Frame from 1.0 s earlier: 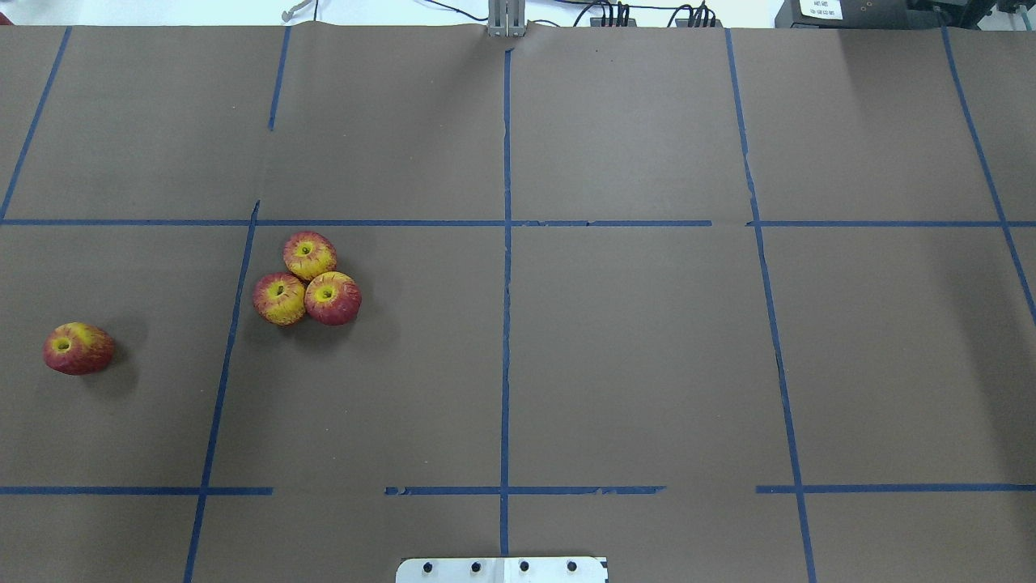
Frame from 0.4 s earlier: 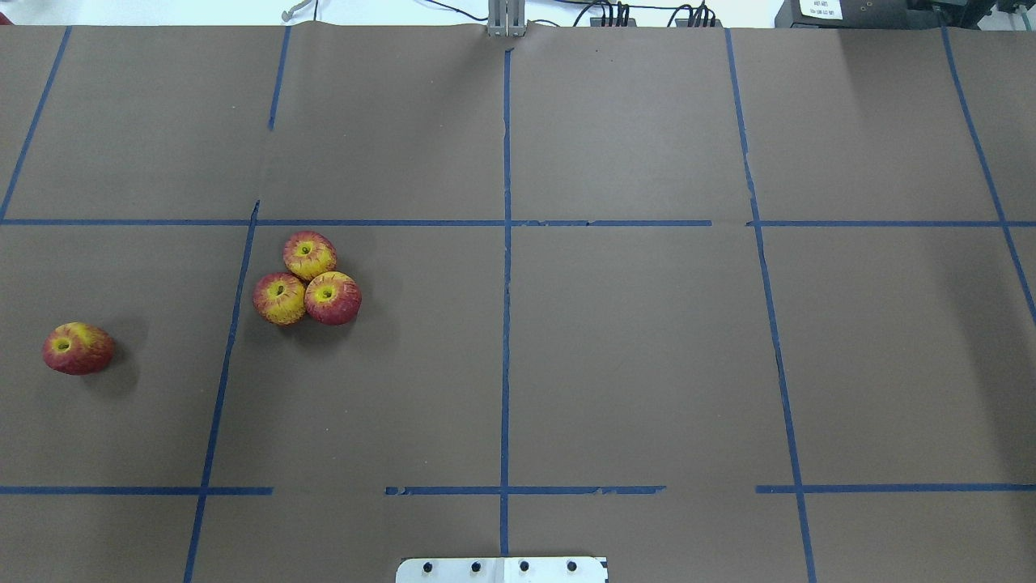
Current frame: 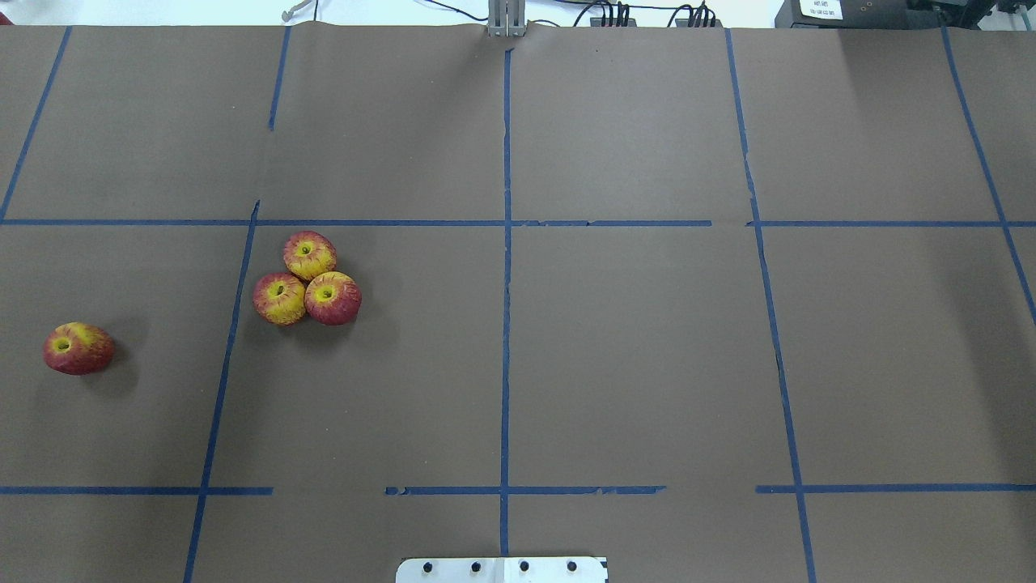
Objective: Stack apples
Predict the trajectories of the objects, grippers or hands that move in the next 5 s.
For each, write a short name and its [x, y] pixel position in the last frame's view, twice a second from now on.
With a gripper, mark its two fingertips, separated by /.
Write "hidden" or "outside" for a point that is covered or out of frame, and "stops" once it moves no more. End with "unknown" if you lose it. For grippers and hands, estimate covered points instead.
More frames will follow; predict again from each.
red-yellow apple: [78, 348] [78, 348] [78, 348] [78, 348] [78, 348] [76, 348] [89, 338] [155, 317] [226, 295] [295, 273] [293, 269]
robot's left gripper: outside outside outside/[30, 301] [14, 325]/[74, 330] [37, 337]/[95, 344] [51, 344]/[105, 352] [77, 335]/[120, 342] [147, 296]/[193, 298] [258, 284]/[306, 280] [277, 276]/[325, 274] [273, 268]/[320, 266]

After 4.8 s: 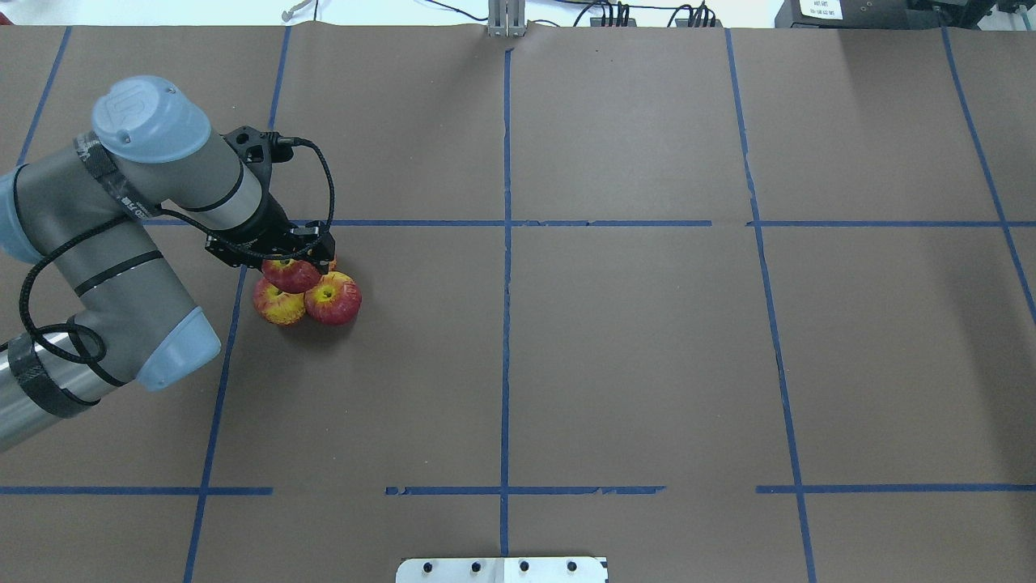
robot's left gripper: [274, 270]/[322, 268] [273, 268]/[320, 267] [274, 270]/[321, 269] [266, 269]/[327, 267] [240, 230]/[304, 226] [90, 183]/[163, 192] outside outside outside outside outside

